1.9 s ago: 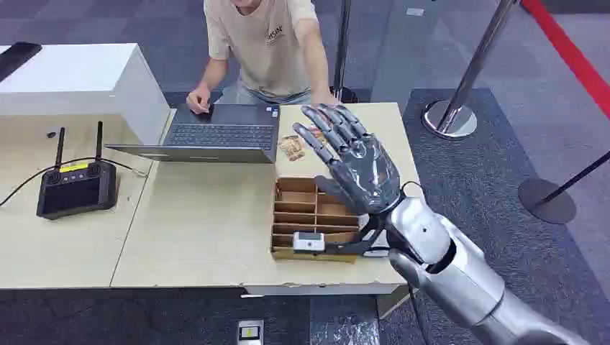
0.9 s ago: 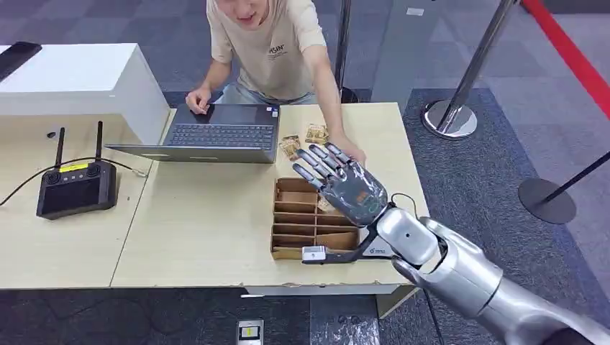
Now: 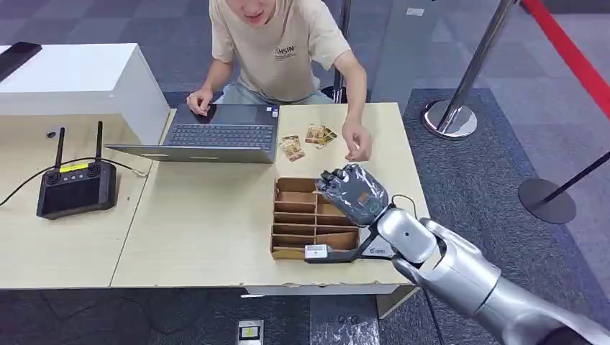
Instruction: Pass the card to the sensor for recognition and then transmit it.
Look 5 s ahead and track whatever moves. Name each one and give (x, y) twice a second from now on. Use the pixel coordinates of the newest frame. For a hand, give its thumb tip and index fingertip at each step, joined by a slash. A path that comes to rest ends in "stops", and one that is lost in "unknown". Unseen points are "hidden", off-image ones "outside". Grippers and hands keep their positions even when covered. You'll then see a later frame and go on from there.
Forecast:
yellow-brown printed card: (330, 193) (327, 193) (369, 172) (405, 184) (399, 211) (395, 218) (389, 219) (385, 217) (388, 195) (387, 144) (351, 112)
yellow-brown printed card: (292, 148) (292, 148) (292, 149) (298, 149) (317, 145) hidden hidden hidden hidden (328, 142) (330, 140)
small pile of printed cards: (319, 135) (319, 135) (296, 148) (300, 148) (319, 145) hidden hidden hidden (324, 145) (328, 142) (330, 140)
gray five-fingered robot hand: (324, 195)/(317, 185) (322, 195)/(316, 186) (364, 177)/(364, 165) (399, 188)/(403, 175) (390, 216)/(401, 204) (386, 222)/(397, 211) (381, 223)/(392, 213) (377, 221)/(389, 211) (380, 199)/(389, 187) (380, 148)/(384, 134) (348, 117)/(346, 104)
human hand on the right: (354, 150)/(348, 158) (320, 124)/(326, 137) (281, 138)/(286, 152) (290, 140)/(296, 151) (307, 142)/(316, 152) (306, 141)/(314, 151) (304, 141)/(311, 150) (305, 142)/(312, 151) (307, 139)/(314, 149) (299, 155)/(303, 165) (300, 176)/(303, 186)

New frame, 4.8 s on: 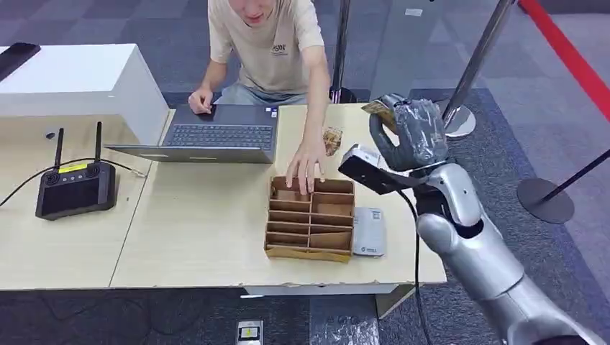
yellow-brown printed card: (381, 112) (317, 112) hidden hidden (314, 140) hidden hidden hidden hidden hidden hidden
yellow-brown printed card: (330, 140) hidden hidden hidden (323, 142) hidden hidden (315, 151) hidden hidden hidden
small pile of printed cards: (330, 140) hidden hidden hidden (323, 142) hidden hidden (317, 149) stops
brown wooden compartment organizer: (310, 219) (329, 220) (336, 220) stops
gray card reader: (368, 232) (386, 230) (394, 229) stops
gray five-fingered robot hand: (375, 117)/(377, 102) (317, 117)/(311, 105) (296, 128)/(287, 118) (305, 142)/(295, 130) (315, 148)/(303, 110) (315, 132)/(322, 78) (326, 156)/(352, 99) (344, 206)/(379, 145) (343, 218)/(380, 156) (343, 224)/(381, 162) (344, 226)/(382, 166)
human hand on the right: (289, 178)/(289, 187) (312, 174)/(320, 185) (300, 153)/(313, 166) (287, 132)/(299, 148) (305, 132)/(313, 144) (313, 129)/(318, 143) (308, 135)/(314, 150) (302, 145)/(309, 157) (302, 143)/(307, 154) stops

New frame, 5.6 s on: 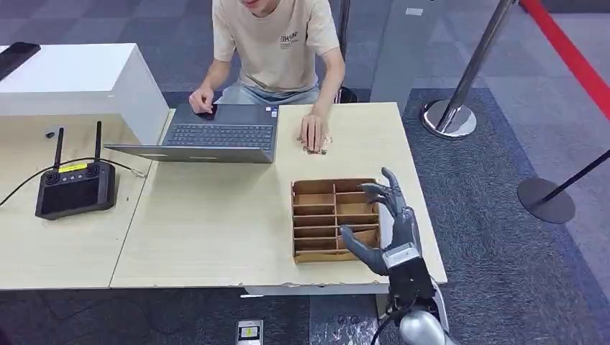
yellow-brown printed card: (315, 144) (326, 133) (337, 142) (351, 217) (358, 232) (358, 232) (358, 232) hidden hidden hidden hidden
gray five-fingered robot hand: (344, 230)/(384, 171) (341, 234)/(381, 174) (339, 238)/(379, 176) (339, 237)/(378, 175) (336, 233)/(372, 172) (334, 235)/(367, 175) (327, 241)/(347, 182) (325, 246)/(338, 187) (326, 250)/(332, 192) stops
human hand on the right: (301, 138)/(310, 150) (321, 126)/(328, 134) (338, 132)/(344, 141) (343, 201)/(346, 223) (348, 204)/(356, 231) (310, 139)/(321, 156) (301, 134)/(308, 148) (300, 139)/(310, 152) (298, 141)/(312, 154) (302, 144)/(312, 156) (303, 144)/(312, 156)

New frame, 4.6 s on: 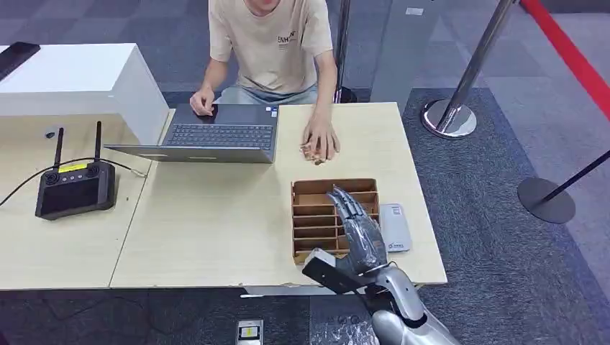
yellow-brown printed card: hidden hidden hidden hidden hidden (356, 228) (357, 226) (358, 225) (359, 223) (359, 222) (348, 202)
gray five-fingered robot hand: (324, 253)/(329, 193) (324, 247)/(328, 193) (323, 241)/(328, 193) (326, 241)/(330, 198) (329, 242)/(332, 203) (338, 239)/(338, 214) (343, 234)/(342, 210) (349, 228)/(347, 208) (353, 227)/(351, 213) (355, 225)/(354, 215) (349, 205)/(351, 194)
human hand on the left: (210, 108)/(211, 114) (210, 108)/(211, 114) (210, 108)/(211, 114) (213, 105)/(214, 114) (216, 102)/(218, 112) (224, 102)/(229, 114) (226, 102)/(231, 113) stops

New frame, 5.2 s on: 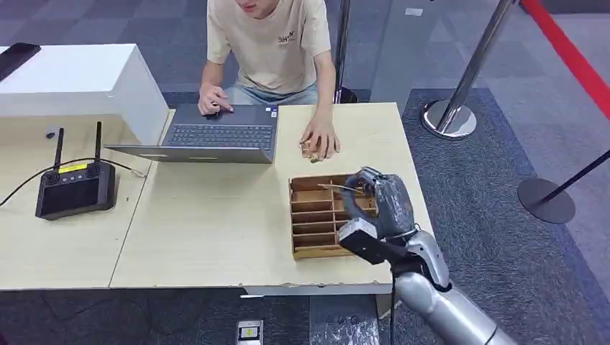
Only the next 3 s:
yellow-brown printed card: (341, 189) (322, 130) hidden (321, 140) stops
gray five-fingered robot hand: (346, 193)/(350, 181) (341, 132)/(343, 122) (331, 108)/(327, 96) (342, 119)/(326, 97) (350, 129)/(329, 100) (350, 135)/(329, 104) (349, 141)/(329, 108)
human hand on the left: (227, 101)/(232, 111) (193, 113)/(189, 122) (205, 114)/(198, 124) stops
human hand on the right: (300, 142)/(311, 152) (300, 143)/(311, 153) (301, 142)/(311, 153) (313, 134)/(323, 148) (321, 129)/(330, 144) stops

